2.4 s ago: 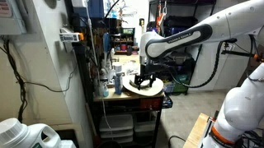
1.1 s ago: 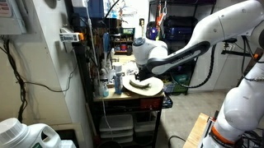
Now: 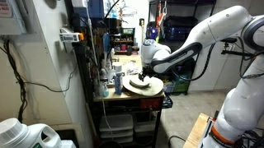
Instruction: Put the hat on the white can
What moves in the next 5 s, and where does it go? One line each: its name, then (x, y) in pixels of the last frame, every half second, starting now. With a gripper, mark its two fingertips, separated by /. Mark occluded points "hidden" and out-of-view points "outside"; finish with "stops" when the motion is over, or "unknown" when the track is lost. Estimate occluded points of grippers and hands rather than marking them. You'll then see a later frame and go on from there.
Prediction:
wide-brimmed khaki hat: (143, 85) (143, 85) (143, 85) (143, 85) (143, 85) (143, 84) (143, 82) (143, 77) (143, 72) (143, 70) (143, 65)
gripper: (151, 75)/(143, 80) (148, 78)/(142, 84) (146, 78)/(142, 85) (144, 78)/(141, 86) (142, 79)/(140, 87) (141, 79)/(139, 87) (141, 82)/(141, 84) (143, 77)/(143, 77) (145, 69)/(145, 69) (145, 68)/(145, 68) (146, 61)/(146, 61)

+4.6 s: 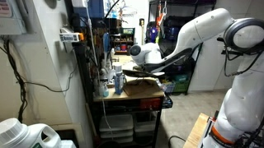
wide-brimmed khaki hat: (143, 70) (143, 64) (141, 58) (135, 55) (130, 54) (126, 55) (123, 59) (122, 61) (121, 63) (120, 66) (120, 68)
gripper: (145, 67)/(145, 68) (146, 59)/(146, 60) (144, 52)/(144, 53) (140, 49)/(140, 50) (134, 49)/(134, 50) (128, 53)/(128, 53) (124, 55)/(124, 56) (123, 57)/(123, 58) (123, 59)/(123, 60) (123, 58)/(123, 61) (123, 55)/(123, 64)

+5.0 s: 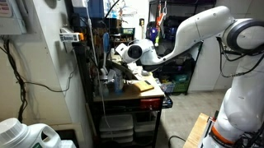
wide-brimmed khaki hat: (120, 68) (121, 69) (121, 72) stops
gripper: (123, 55)/(123, 64) (124, 53)/(124, 64) (124, 54)/(124, 65) (127, 56)/(126, 66) (131, 60)/(128, 68) (135, 64)/(131, 69) (143, 63)/(139, 68) (151, 63)/(146, 67) (159, 64)/(152, 67) stops

